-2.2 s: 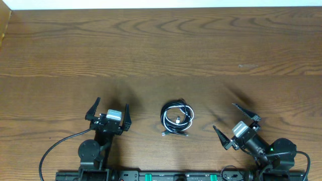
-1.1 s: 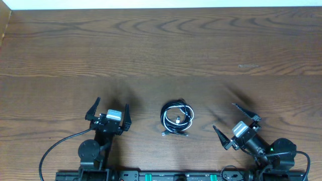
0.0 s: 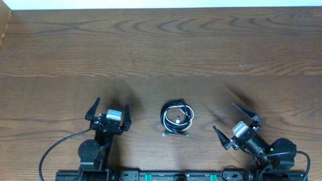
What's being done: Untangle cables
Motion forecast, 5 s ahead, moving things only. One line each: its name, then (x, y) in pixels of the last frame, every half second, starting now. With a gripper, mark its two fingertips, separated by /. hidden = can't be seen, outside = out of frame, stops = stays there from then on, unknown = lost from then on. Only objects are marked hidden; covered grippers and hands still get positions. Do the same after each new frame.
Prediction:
robot's left gripper: (100, 99)/(127, 106) (100, 99)/(127, 106) (100, 99)/(127, 106) (100, 99)/(127, 106) (100, 99)/(127, 106) (100, 99)/(127, 106) (100, 99)/(127, 106) (100, 99)/(127, 106) (102, 100)/(128, 105) (108, 83)/(132, 88) (116, 98)/(139, 98)
robot's right gripper: (214, 126)/(234, 106) (214, 126)/(234, 106) (214, 126)/(234, 106) (214, 126)/(234, 106) (214, 126)/(234, 106) (214, 126)/(234, 106) (214, 126)/(234, 106) (214, 126)/(234, 106) (218, 117)/(242, 99) (224, 97)/(244, 81) (210, 91)/(225, 90)

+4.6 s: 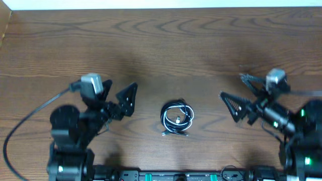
black cable: (176, 117) (176, 117) (176, 117) (176, 116) (177, 114) (178, 112) (183, 100) (180, 97) (178, 108) (177, 117) (177, 118)
white cable: (178, 118) (178, 118) (178, 118) (178, 117) (179, 116) (180, 114) (183, 99) (181, 94) (180, 104) (179, 113) (179, 114)
robot's left gripper: (112, 80)/(136, 84) (109, 101)/(133, 100) (101, 107)/(126, 103) (101, 107)/(126, 104) (101, 107)/(127, 104) (103, 107)/(128, 104) (119, 104)/(131, 103) (132, 101)/(148, 104) (153, 98)/(170, 110) (141, 91)/(160, 101) (121, 90)/(143, 99)
robot's right gripper: (222, 92)/(240, 77) (205, 96)/(223, 96) (179, 107)/(199, 96) (181, 104)/(196, 96) (184, 103)/(189, 100) (186, 100)/(186, 100) (187, 84)/(187, 84) (182, 86)/(182, 86) (179, 80)/(179, 80) (193, 88)/(204, 84) (189, 98)/(202, 98)

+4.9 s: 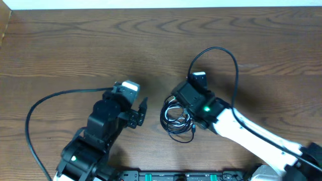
black cable: (177, 118) (177, 118) (177, 119) (177, 119) (177, 119) (176, 119) (175, 111) (173, 97) (173, 85) (177, 81) (183, 84)
white cable: (179, 114) (178, 115) (178, 115) (178, 115) (178, 115) (178, 116) (176, 107) (171, 92) (168, 82) (171, 80) (177, 82)
robot's left gripper: (124, 88)/(146, 98) (119, 90)/(141, 99) (118, 90)/(141, 99) (118, 90)/(141, 99) (118, 90)/(141, 99) (118, 90)/(141, 99) (119, 90)/(142, 99) (119, 92)/(142, 100) (129, 91)/(147, 98) (143, 76)/(161, 89) (154, 75)/(157, 77)
robot's right gripper: (191, 96)/(202, 95) (181, 92)/(199, 97) (179, 95)/(196, 100) (173, 104)/(188, 110) (175, 108)/(186, 112) (181, 112)/(181, 112) (170, 97)/(170, 97) (174, 80)/(174, 80) (178, 60)/(178, 60) (183, 64)/(183, 64) (189, 70)/(189, 70)

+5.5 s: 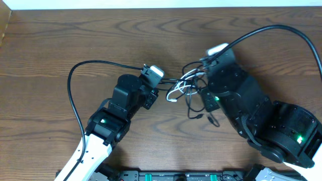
black cable: (189, 88) (199, 86) (204, 84) (201, 84) (189, 84) (177, 87) (172, 91) (170, 96) stops
white cable: (184, 84) (196, 79) (196, 78) (186, 85) (176, 87) (162, 93) (161, 97) (160, 105) (159, 108) stops
robot's left gripper: (152, 77)/(152, 78) (145, 81)/(145, 82) (140, 80)/(141, 81) (121, 82)/(122, 83) (117, 83)/(118, 83) (116, 83)/(118, 84) (117, 84)/(118, 84) (123, 81)/(151, 98) (122, 84)/(145, 96) (107, 78)/(133, 87) (105, 79)/(131, 87)
robot's right gripper: (213, 71)/(213, 71) (266, 67)/(266, 67) (282, 68)/(282, 68) (298, 71)/(298, 71) (249, 52)/(249, 52) (237, 60)/(238, 60) (221, 63)/(231, 60) (192, 84)/(205, 72) (190, 82)/(206, 70) (177, 90)/(194, 78) (168, 107)/(182, 93)

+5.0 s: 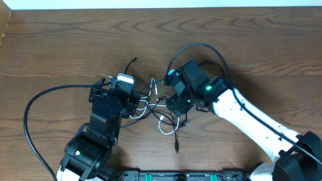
black cable: (168, 98) (168, 98) (168, 97) (170, 97) (179, 100) (188, 103) (192, 105) (192, 106) (193, 106) (196, 107) (197, 107)
white cable: (156, 108) (156, 108) (156, 108) (158, 107) (170, 108) (183, 108) (188, 109) (190, 108) (191, 108) (194, 108) (195, 108)
robot's left gripper: (105, 79)/(131, 87) (105, 79)/(131, 87) (105, 79)/(131, 87) (105, 79)/(132, 87) (108, 80)/(134, 88) (114, 80)/(139, 90) (159, 93)/(172, 114) (173, 93)/(180, 109) (176, 79)/(187, 104) (181, 79)/(191, 104) (191, 84)/(196, 99)
robot's right gripper: (168, 107)/(182, 93) (168, 80)/(186, 69) (174, 85)/(188, 75) (182, 81)/(182, 81) (205, 52)/(205, 52) (222, 52)/(222, 52) (217, 51)/(217, 51) (220, 55)/(220, 55) (220, 55)/(220, 55) (219, 57)/(219, 57) (219, 58)/(219, 58)

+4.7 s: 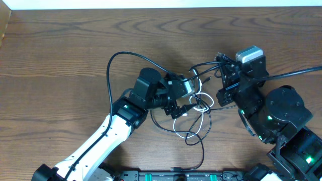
black cable: (197, 107) (197, 107) (198, 107) (199, 107) (202, 102) (195, 100) (186, 98) (179, 98) (182, 94) (185, 90) (186, 89)
white cable: (195, 108) (195, 107) (195, 105) (195, 102) (179, 93) (140, 86) (126, 85) (128, 87) stops
robot's left gripper: (187, 81)/(196, 104) (192, 86)/(196, 96) (196, 91)/(199, 101) (190, 89)/(190, 90) (157, 79)/(157, 80) (107, 72)/(108, 73) (92, 73)/(93, 73) (97, 74)/(98, 74) stops
robot's right gripper: (219, 58)/(219, 58) (219, 58)/(219, 58) (222, 59)/(222, 59) (230, 60)/(230, 60) (287, 68)/(287, 68) (317, 76)/(317, 76) (298, 72)/(298, 72) (236, 61)/(270, 67) (214, 70)/(245, 70) (188, 86)/(215, 86) (178, 86)/(201, 91)

